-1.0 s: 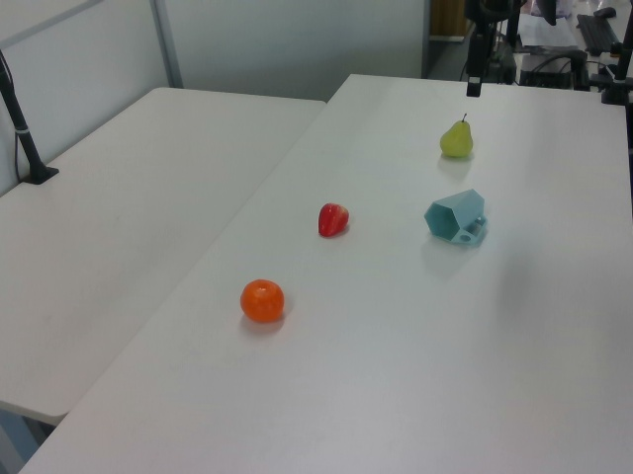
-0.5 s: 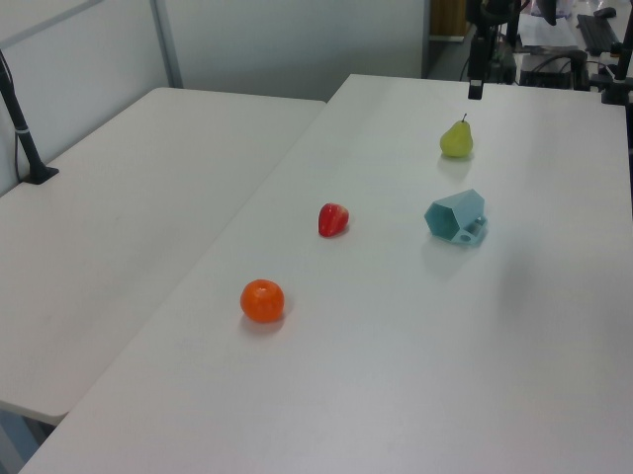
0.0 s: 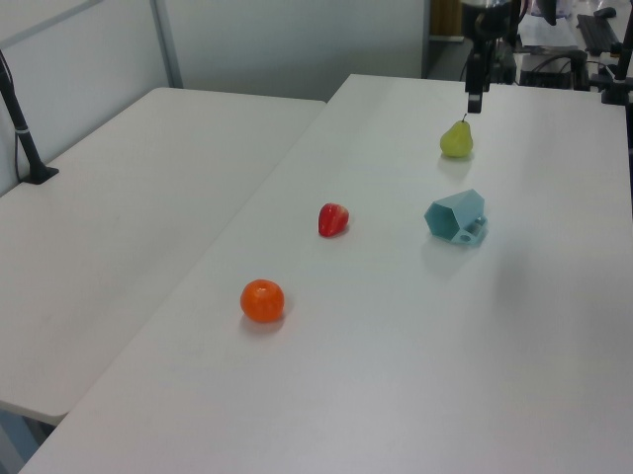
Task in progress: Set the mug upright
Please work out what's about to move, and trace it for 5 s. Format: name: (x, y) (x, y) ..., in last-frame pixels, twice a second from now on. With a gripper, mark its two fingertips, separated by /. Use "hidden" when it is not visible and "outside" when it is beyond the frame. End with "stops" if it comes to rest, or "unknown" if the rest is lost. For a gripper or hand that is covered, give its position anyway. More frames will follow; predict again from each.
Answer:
light blue faceted mug: (456, 217) (456, 217) (456, 217) (456, 217) (460, 217) (465, 214) (466, 205) (449, 208) (414, 227) (406, 237) (402, 238)
gripper: (483, 92)/(474, 112) (473, 131)/(462, 164) (461, 181)/(448, 219) (456, 189)/(440, 225) (466, 190)/(456, 224) (471, 191)/(468, 202) (472, 189)/(471, 191) (451, 191)/(450, 193) (412, 217)/(412, 218) (395, 228)/(395, 229) (395, 215)/(398, 229)

